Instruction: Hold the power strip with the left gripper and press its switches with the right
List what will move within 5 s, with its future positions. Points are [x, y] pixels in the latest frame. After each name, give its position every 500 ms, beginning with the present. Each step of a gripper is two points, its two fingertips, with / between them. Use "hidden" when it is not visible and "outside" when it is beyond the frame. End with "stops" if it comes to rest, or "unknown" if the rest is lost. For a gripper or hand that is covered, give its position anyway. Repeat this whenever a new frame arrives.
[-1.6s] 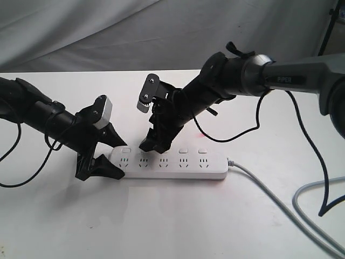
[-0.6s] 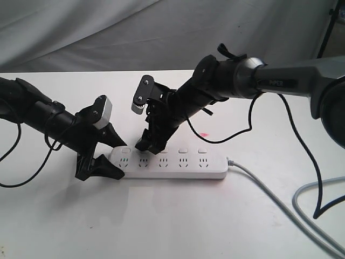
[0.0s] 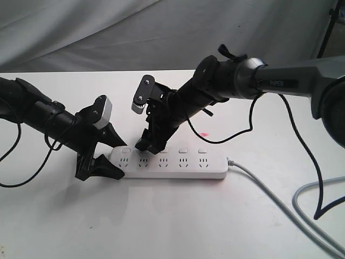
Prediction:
robot's right gripper: [137, 149]/[147, 125] [132, 122]/[142, 96] [148, 120]/[158, 96] [154, 122]/[163, 98] [157, 127]/[165, 103] [158, 135]/[166, 111] [159, 147]/[167, 124] [160, 149]/[167, 126] [155, 153]/[162, 129] [157, 152]/[165, 128] [161, 153]/[168, 129]

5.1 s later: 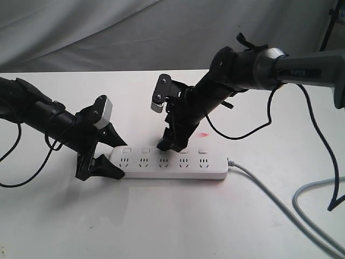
robot's right gripper: [163, 154]/[170, 130] [163, 154]/[170, 130] [155, 126]/[162, 99] [166, 116]/[173, 92] [175, 117]/[179, 92] [176, 122]/[181, 97] [180, 139]/[185, 114] [173, 143]/[178, 118] [176, 143]/[181, 118] [176, 143]/[181, 118] [175, 150]/[181, 126]

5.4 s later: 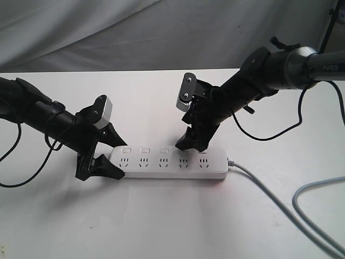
robot's right gripper: [178, 149]/[184, 125] [180, 152]/[187, 128] [180, 152]/[187, 128] [181, 145]/[187, 120] [177, 132]/[184, 106] [181, 134]/[187, 108] [199, 133]/[204, 109] [199, 137]/[204, 113] [198, 147]/[203, 123] [198, 153]/[203, 130] [200, 154]/[205, 131]

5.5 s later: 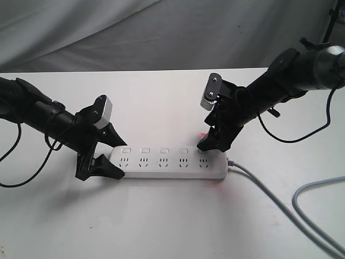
robot's right gripper: [200, 152]/[206, 129] [198, 152]/[206, 129] [196, 149]/[203, 126] [190, 137]/[199, 114] [188, 117]/[198, 94] [190, 65]/[208, 43] [194, 15]/outside [195, 19]/[198, 17] [188, 1]/[188, 1] [188, 1]/[188, 1] outside

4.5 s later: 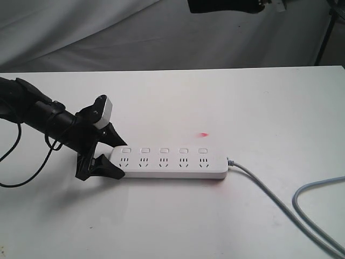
robot's right gripper: [188, 1]/[188, 1] outside outside outside outside outside outside outside stops

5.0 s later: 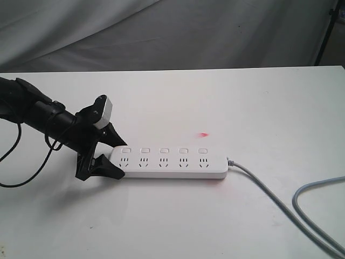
robot's left gripper: [129, 153]/[126, 179] [129, 153]/[126, 179] [129, 153]/[126, 179] [129, 153]/[126, 179] [127, 150]/[123, 180] [130, 149]/[127, 178] [127, 122]/[126, 149] [114, 101]/[114, 101] [100, 60]/[100, 60] [93, 46]/[93, 46] outside

